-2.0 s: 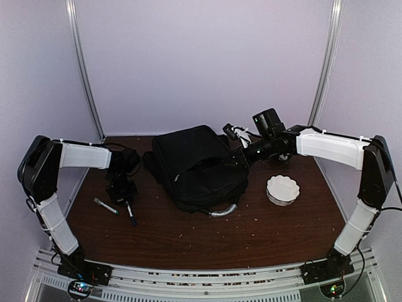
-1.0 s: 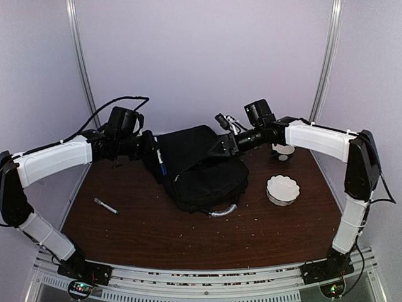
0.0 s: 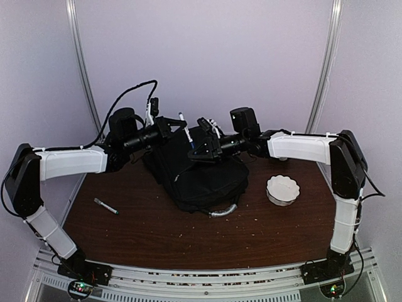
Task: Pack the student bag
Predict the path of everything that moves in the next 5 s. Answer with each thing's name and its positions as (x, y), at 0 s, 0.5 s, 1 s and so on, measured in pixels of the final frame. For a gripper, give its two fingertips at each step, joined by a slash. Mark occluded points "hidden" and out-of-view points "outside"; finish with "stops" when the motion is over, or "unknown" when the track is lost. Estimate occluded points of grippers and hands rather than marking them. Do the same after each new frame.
blue-capped white marker: (187, 131) (192, 140) (201, 145) (211, 154) (222, 182) (219, 180) hidden hidden hidden (210, 158) hidden
robot's left gripper: (185, 125)/(186, 124) (188, 133)/(189, 132) (188, 139)/(192, 135) (183, 149)/(189, 144) (181, 148)/(188, 144) (180, 148)/(188, 144) (179, 147)/(186, 143) (179, 148)/(186, 144) (178, 150)/(185, 146) (175, 153)/(183, 149) (174, 154)/(182, 151)
robot's right gripper: (189, 155)/(191, 158) (193, 154)/(195, 156) (197, 156)/(197, 157) (217, 163)/(218, 163) (227, 191)/(228, 192) (222, 184)/(223, 185) (217, 173)/(218, 174) (213, 165)/(216, 167) (223, 169)/(226, 170) (215, 177)/(216, 178) (212, 168)/(213, 168)

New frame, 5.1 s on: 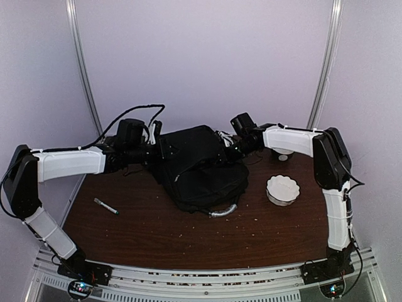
green-capped white marker: (106, 206) (106, 206) (106, 206) (106, 206) (106, 206) (106, 206) (106, 206) (106, 206) (107, 207) (108, 207) (145, 177)
robot's left gripper: (174, 155)/(182, 151) (171, 156)/(179, 152) (171, 158)/(179, 154) (160, 164)/(170, 160) (106, 187)/(116, 180) (90, 200)/(97, 194) (95, 204)/(101, 199) (96, 205)/(103, 200) (97, 204)/(100, 202) (102, 201)/(103, 200) (143, 166)/(144, 166)
robot's right gripper: (212, 165)/(214, 165) (212, 162)/(214, 161) (212, 156)/(214, 154) (209, 153)/(212, 150) (235, 159)/(239, 156) (236, 161)/(240, 158) (236, 161)/(240, 158) (235, 163)/(239, 160) (235, 163)/(239, 161) (234, 164)/(238, 162) (216, 173)/(220, 173)

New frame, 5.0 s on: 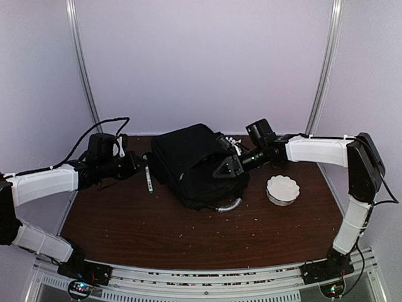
green-capped white marker: (148, 174) (178, 158) (181, 157) (192, 156) (218, 160) (228, 172) (228, 174) (225, 163) (221, 154) (217, 149) (216, 149)
robot's left gripper: (146, 164)/(147, 163) (175, 146)/(176, 146) (179, 144)/(179, 143) (177, 152)/(181, 145) (167, 143)/(176, 138) (165, 146)/(174, 142) (163, 147)/(172, 143) (162, 154)/(171, 150) (162, 155)/(172, 151) (170, 153)/(182, 152) (188, 155)/(199, 160)
robot's right gripper: (213, 176)/(217, 176) (186, 178)/(190, 179) (182, 171)/(184, 173) (185, 168)/(186, 169) (222, 174)/(224, 174) (232, 185)/(234, 184) (233, 186)/(235, 185) (229, 173)/(231, 173) (225, 163)/(227, 163) (219, 157)/(221, 157) (217, 158)/(219, 158)

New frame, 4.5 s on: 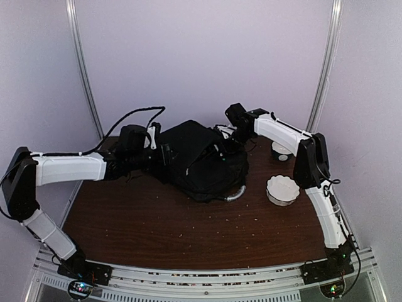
green-capped white marker: (217, 148) (216, 149) (215, 149) (215, 150) (215, 150) (217, 155) (218, 162) (217, 164) (217, 164) (217, 164) hidden
black backpack: (197, 160) (197, 161) (197, 161) (197, 161) (197, 161) (197, 165) (199, 172) stops
robot's left gripper: (168, 156)/(180, 154) (187, 155)/(198, 159) (197, 148)/(207, 152) (200, 149)/(204, 151) (201, 149)/(204, 151) (203, 154)/(203, 154) (204, 164)/(204, 164) stops
robot's right gripper: (220, 157)/(222, 157) (217, 158)/(219, 158) (217, 158)/(219, 158) (216, 159)/(218, 158) (216, 159)/(218, 158) (219, 164)/(221, 164) (215, 167)/(221, 168) (219, 170)/(227, 171) (224, 183)/(225, 183) (220, 177)/(222, 177) (218, 167)/(220, 166)

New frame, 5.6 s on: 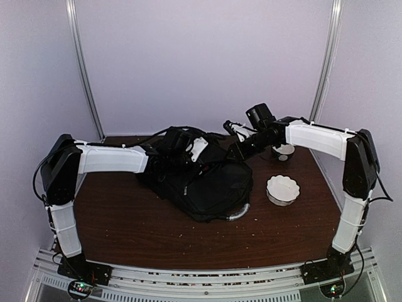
black backpack: (199, 175) (199, 177) (200, 179) (200, 179) (200, 179) (200, 179) (200, 179) (200, 179) (200, 179) (203, 173) (205, 168)
robot's left gripper: (204, 166)/(204, 166) (205, 170)/(205, 170) (194, 163)/(203, 171) (156, 172)/(167, 175) (155, 190)/(165, 186) (159, 188)/(168, 184) (160, 190)/(169, 185) (161, 190)/(170, 186) (161, 191)/(170, 186) (161, 192)/(170, 187) (167, 189)/(176, 183)
robot's right gripper: (226, 159)/(231, 156) (228, 160)/(234, 155) (233, 145)/(239, 141) (211, 159)/(214, 153) (189, 200)/(189, 189) (187, 204)/(187, 193) (183, 201)/(183, 191) (180, 197)/(181, 191) (179, 190)/(179, 189) (188, 178)/(189, 178) (192, 172)/(192, 172)

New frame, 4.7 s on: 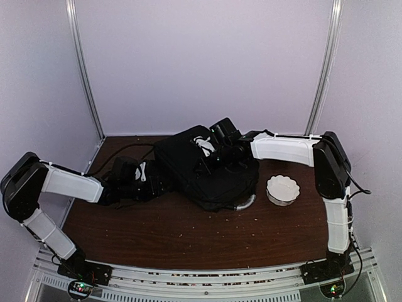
robot's left gripper: (161, 192)/(171, 188) (172, 185)/(180, 178) (183, 177)/(183, 176) (182, 177)/(182, 177) (177, 179)/(177, 179) (176, 179)/(176, 179) (175, 179)/(175, 179) (175, 180)/(175, 180) (168, 177)/(174, 172) (151, 140)/(163, 140) (119, 124)/(142, 130)
robot's right gripper: (194, 172)/(194, 171) (191, 171)/(191, 171) (192, 169)/(192, 169) (209, 159)/(209, 159) (223, 150)/(223, 150) (234, 146)/(234, 146) (237, 145)/(237, 145) (237, 146)/(237, 146) (244, 139)/(248, 140) (261, 110)/(272, 107) (289, 105)/(313, 103)

